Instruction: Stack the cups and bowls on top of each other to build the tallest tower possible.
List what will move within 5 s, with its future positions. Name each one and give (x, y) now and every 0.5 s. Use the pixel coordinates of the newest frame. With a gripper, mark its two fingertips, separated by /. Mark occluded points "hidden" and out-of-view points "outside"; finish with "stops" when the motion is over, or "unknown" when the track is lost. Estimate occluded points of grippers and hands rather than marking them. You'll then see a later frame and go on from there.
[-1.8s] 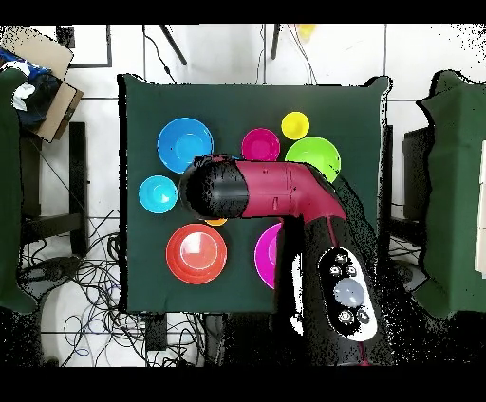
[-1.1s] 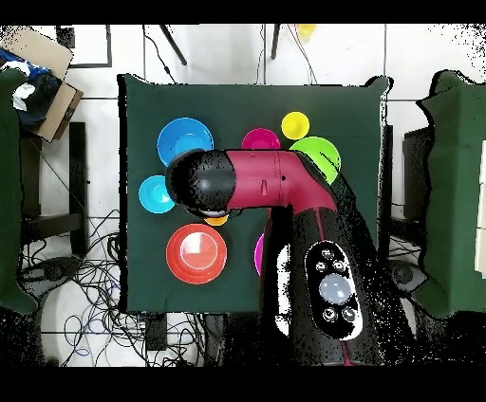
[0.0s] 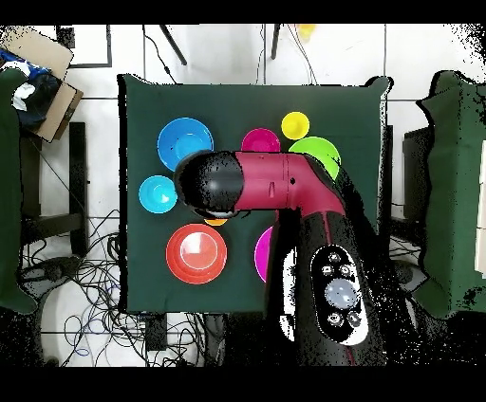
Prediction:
gripper: (219, 181)/(237, 183) (219, 184)/(236, 185) (227, 181)/(244, 183) (238, 179)/(255, 181) (245, 177)/(261, 180) (258, 177)/(274, 180) (268, 181)/(284, 185) (267, 182)/(283, 186) (264, 181)/(280, 185) (250, 182)/(266, 185) (245, 185)/(261, 187)

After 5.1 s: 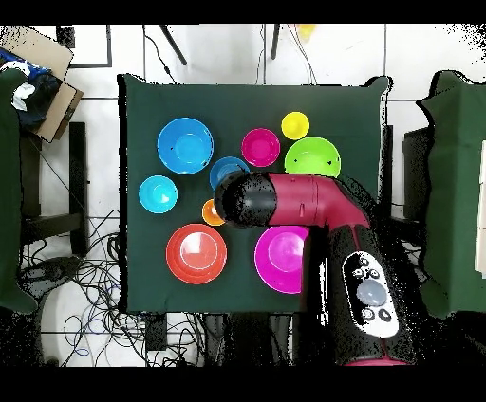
gripper: (244, 187)/(261, 189) (246, 199)/(262, 202) (245, 204)/(262, 207) (245, 204)/(262, 206) (247, 208)/(263, 210) (248, 209)/(263, 210) (251, 209)/(265, 210) (252, 210)/(267, 211) (253, 209)/(267, 210) (267, 210)/(281, 211) (280, 209)/(294, 211)

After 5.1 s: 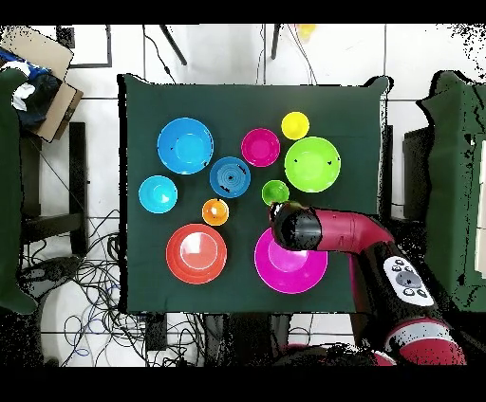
gripper: (282, 206)/(296, 208) (286, 201)/(300, 203) (294, 197)/(309, 200) (297, 196)/(312, 199) (293, 190)/(309, 192) (280, 190)/(296, 192) (262, 194)/(278, 196) (250, 195)/(266, 198) (250, 198)/(266, 200) (255, 202)/(270, 205) (261, 204)/(276, 207)

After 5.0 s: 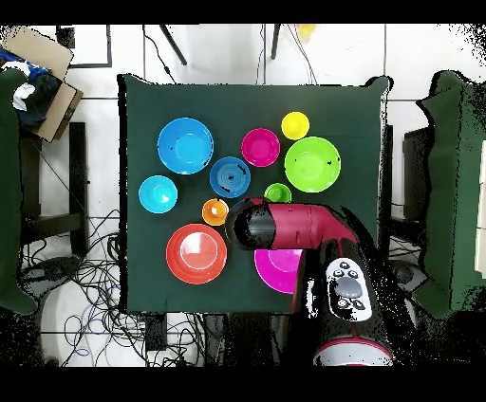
gripper: (262, 203)/(277, 207) (262, 198)/(278, 201) (258, 197)/(273, 200) (251, 195)/(267, 198) (261, 197)/(276, 201) (267, 204)/(283, 208) (270, 204)/(286, 208) (268, 207)/(283, 211) (267, 213)/(281, 217) (273, 215)/(287, 219) (277, 218)/(291, 222)

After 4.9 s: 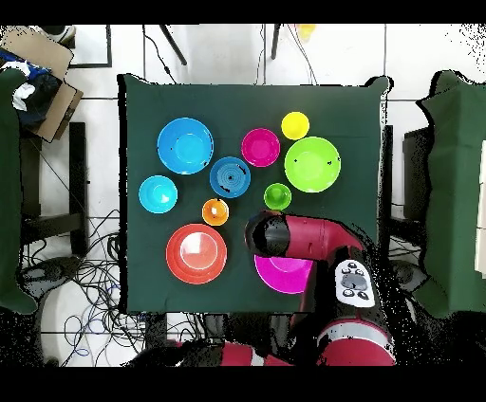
gripper: (277, 217)/(291, 222) (275, 215)/(289, 219) (264, 205)/(277, 211) (252, 200)/(266, 208) (253, 196)/(266, 203) (245, 194)/(259, 202) (221, 206)/(235, 214) (218, 207)/(233, 214) (223, 195)/(237, 203) (226, 189)/(240, 197) (224, 187)/(239, 193)

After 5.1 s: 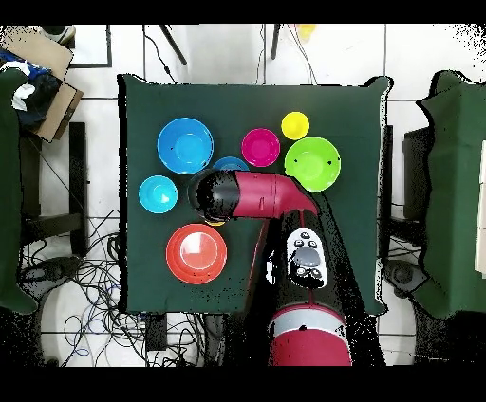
gripper: (224, 187)/(239, 193) (214, 183)/(228, 188) (206, 179)/(220, 183) (212, 188)/(227, 192) (217, 193)/(231, 196) (220, 193)/(233, 196) (224, 192)/(238, 195) (236, 185)/(250, 188) (248, 184)/(262, 189) (251, 190)/(265, 196) (248, 196)/(263, 203)

